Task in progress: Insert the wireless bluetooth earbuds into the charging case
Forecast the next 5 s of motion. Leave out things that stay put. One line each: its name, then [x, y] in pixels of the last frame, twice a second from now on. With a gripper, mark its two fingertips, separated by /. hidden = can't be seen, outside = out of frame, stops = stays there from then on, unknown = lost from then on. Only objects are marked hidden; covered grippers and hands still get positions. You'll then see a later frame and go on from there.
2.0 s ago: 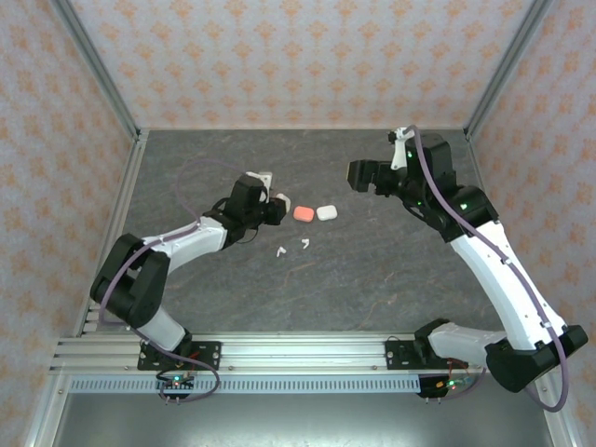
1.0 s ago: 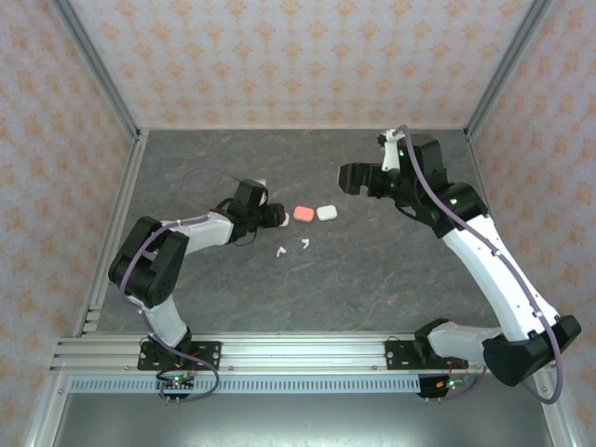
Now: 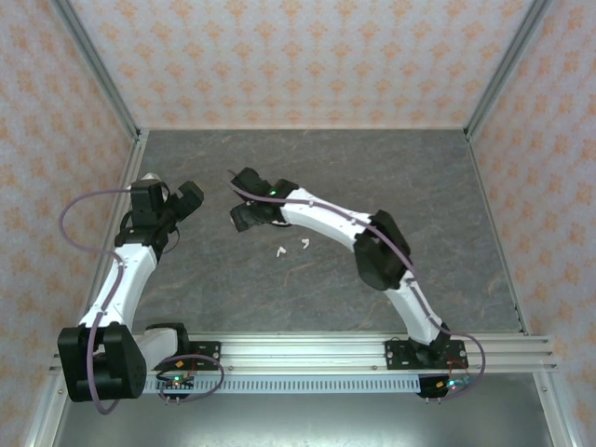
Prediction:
white charging case: hidden hidden hidden hidden [282, 201] [287, 206] [287, 207] [283, 204] [282, 194] [290, 188] [293, 190]
robot's left gripper: [169, 211]/[194, 191] [168, 213]/[193, 192] [169, 213]/[193, 192] [183, 207]/[204, 191] [245, 192]/[259, 188] [276, 208]/[286, 208] [285, 205]/[290, 206] [283, 201]/[287, 202] [281, 193]/[285, 195] [287, 185]/[290, 188] [289, 187]/[293, 190]
robot's right gripper: [243, 219]/[268, 208] [237, 225]/[256, 214] [238, 226]/[250, 219] [253, 223]/[263, 216] [289, 212]/[297, 202] [291, 214]/[299, 202] [288, 216]/[295, 203] [290, 215]/[310, 190] [308, 195]/[329, 183] [299, 191]/[317, 184] [299, 199]/[308, 190]

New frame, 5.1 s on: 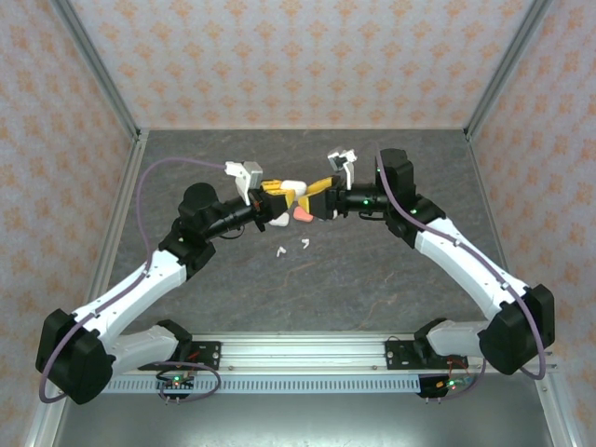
white charging case: [293, 190] [294, 193] [294, 194] [294, 196] [295, 197] [294, 197] [292, 195] [287, 197] [272, 206] [266, 211] [268, 211]
robot's left gripper: [289, 187]/[293, 191] [291, 190]/[294, 194] [292, 191]/[295, 196] [292, 191]/[298, 202] [294, 197]/[297, 201] [294, 197]/[296, 201] [293, 197]/[295, 201] [285, 198]/[288, 202] [270, 208]/[274, 213] [265, 214]/[268, 219] [265, 214]/[269, 219]
robot's right gripper: [300, 201]/[307, 191] [298, 199]/[301, 191] [302, 197]/[303, 193] [302, 199]/[303, 196] [301, 201]/[304, 193] [301, 197]/[309, 184] [299, 183]/[311, 171] [315, 176]/[330, 164] [304, 210]/[320, 206] [279, 244]/[291, 240] [278, 248]/[287, 244]

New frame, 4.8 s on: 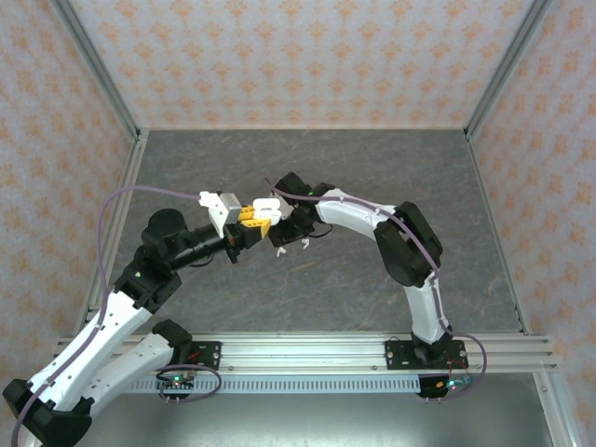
white charging case: [267, 211] [269, 211] [269, 211] [269, 210] [278, 206] [281, 207] [284, 208] [286, 209] [286, 209] [286, 209] [279, 207]
white earbud: [280, 251] [280, 251] [280, 253] [289, 223] [311, 192] [301, 196] [290, 201] [283, 204] [282, 205] hidden hidden
robot's left gripper: [265, 214]/[268, 219] [267, 214]/[270, 219] [267, 214]/[270, 219] [267, 213]/[271, 217] [276, 209]/[280, 213] [284, 212]/[287, 217] [285, 211]/[288, 216] [285, 211]/[288, 216] [285, 211]/[288, 215] [287, 213]/[289, 217] [277, 209]/[280, 214]
robot's right gripper: [275, 243]/[286, 238] [278, 252]/[286, 248] [279, 253]/[283, 251] [292, 224]/[295, 223] [316, 192]/[319, 190] [304, 195]/[306, 193] [291, 203]/[293, 201] [288, 203]/[290, 201] [285, 205]/[287, 203] [278, 208]/[289, 194] [316, 173]/[350, 161]

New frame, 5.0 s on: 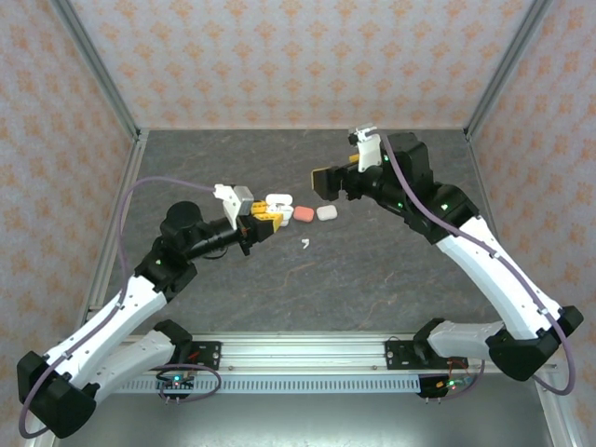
white charging case: [279, 207] [272, 209] [272, 209] [271, 209] [270, 209] [269, 210] [269, 210] [268, 210] [271, 207] [277, 197] [277, 195]
white earbud: [305, 243] [305, 243] [305, 243] [305, 243] hidden [306, 241] [306, 242] [306, 243] hidden hidden [284, 193]
robot's left gripper: [277, 209]/[281, 214] [270, 211]/[273, 215] [270, 212]/[273, 216] [269, 211]/[272, 216] [268, 211]/[272, 216] [267, 212]/[271, 217] [267, 212]/[270, 217] [266, 212]/[270, 217] [269, 209]/[272, 214] [276, 201]/[280, 205] [277, 197]/[280, 201]
robot's right gripper: [316, 173]/[349, 160] [315, 214]/[338, 213] [296, 243]/[317, 237] [304, 246]/[323, 239] [311, 245]/[325, 240] [299, 236]/[314, 230] [300, 241]/[310, 238] [301, 241]/[308, 239] [312, 196]/[320, 195] [314, 165]/[321, 164] [289, 172]/[295, 170]

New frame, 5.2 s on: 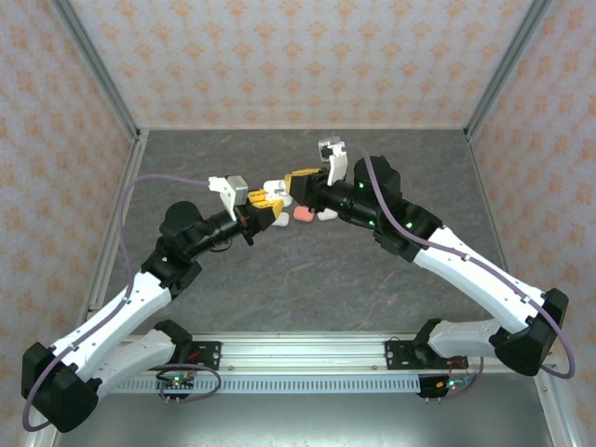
white charging case: [277, 194] [278, 194] [279, 194] [279, 194] [280, 194] [281, 197] [284, 202] [287, 210] [293, 227] [298, 243] [301, 253]
robot's left gripper: [277, 196]/[280, 200] [278, 196]/[281, 200] [279, 196]/[282, 200] [279, 196]/[283, 200] [280, 197]/[283, 201] [281, 198]/[284, 202] [281, 198]/[285, 202] [287, 217]/[290, 220] [298, 244]/[301, 246] [302, 252]/[306, 252] [292, 249]/[305, 252]
robot's right gripper: [287, 178]/[293, 175] [286, 183]/[292, 180] [285, 187]/[291, 184] [281, 190]/[295, 183] [281, 190]/[302, 182] [273, 190]/[288, 181] [280, 190]/[295, 179] [308, 182]/[340, 174] [325, 177]/[361, 173] [330, 178]/[367, 174] [337, 181]/[375, 176]

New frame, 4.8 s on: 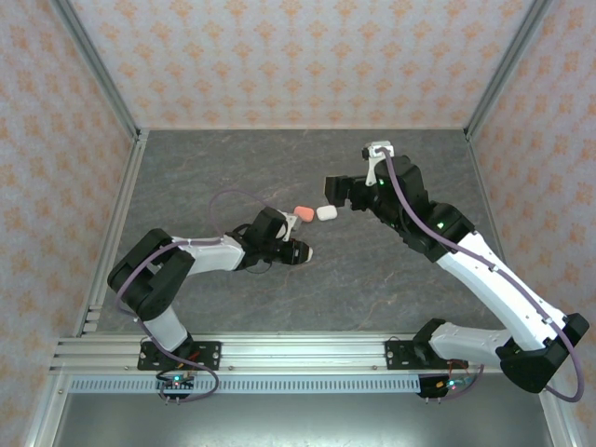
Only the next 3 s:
robot's left gripper: [298, 251]/[308, 253] [280, 229]/[299, 234] [210, 196]/[246, 196] [172, 200]/[209, 193] [168, 211]/[203, 204] [177, 215]/[209, 212] [181, 206]/[214, 204]
robot's right gripper: [332, 179]/[370, 174] [358, 182]/[396, 181] [394, 206]/[430, 210] [397, 208]/[430, 212] [405, 204]/[436, 212] stops

